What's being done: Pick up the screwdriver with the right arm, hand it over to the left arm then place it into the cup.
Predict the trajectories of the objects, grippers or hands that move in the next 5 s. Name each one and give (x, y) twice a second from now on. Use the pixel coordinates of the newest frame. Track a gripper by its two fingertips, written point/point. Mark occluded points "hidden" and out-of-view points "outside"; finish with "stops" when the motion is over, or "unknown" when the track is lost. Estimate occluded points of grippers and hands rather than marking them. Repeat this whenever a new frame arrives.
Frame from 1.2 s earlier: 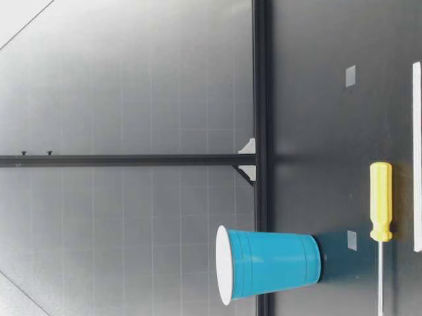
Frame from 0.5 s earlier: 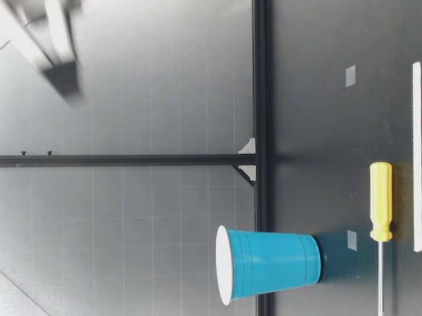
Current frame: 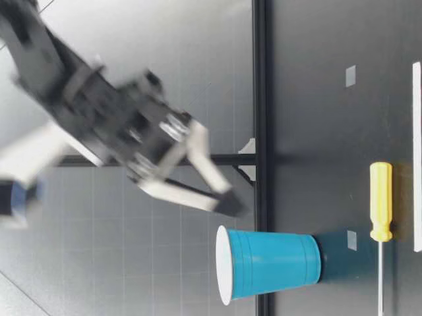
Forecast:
yellow-handled screwdriver: (380, 227) (380, 227) (380, 227) (380, 227) (380, 226) (307, 231) (175, 252) (125, 268) (134, 278) (136, 279) (139, 280)
right gripper: (243, 213)/(237, 207) (309, 223)/(298, 217) (375, 232)/(358, 227) (394, 232)/(378, 227) (395, 228)/(386, 225) (313, 236)/(307, 231) (173, 262)/(175, 256) (118, 283)/(124, 276) (123, 296)/(129, 287) (125, 297)/(132, 286) (113, 283)/(125, 272)
left gripper: outside outside outside outside outside outside outside outside (38, 307)/(58, 288) (40, 298)/(54, 288) (48, 291)/(55, 288)

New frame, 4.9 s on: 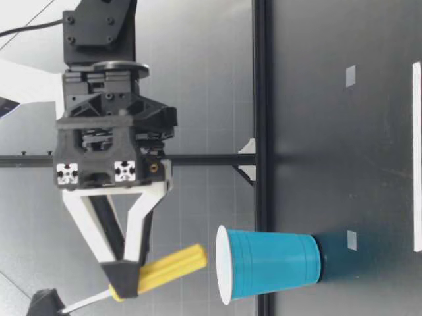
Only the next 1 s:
yellow-handled screwdriver: (137, 279) (144, 282) (150, 284)
right gripper: (126, 298)/(134, 286) (63, 224)/(86, 218) (12, 165)/(47, 163)
left gripper: (42, 292)/(50, 289) (70, 288)/(76, 286) (92, 284)/(96, 283)

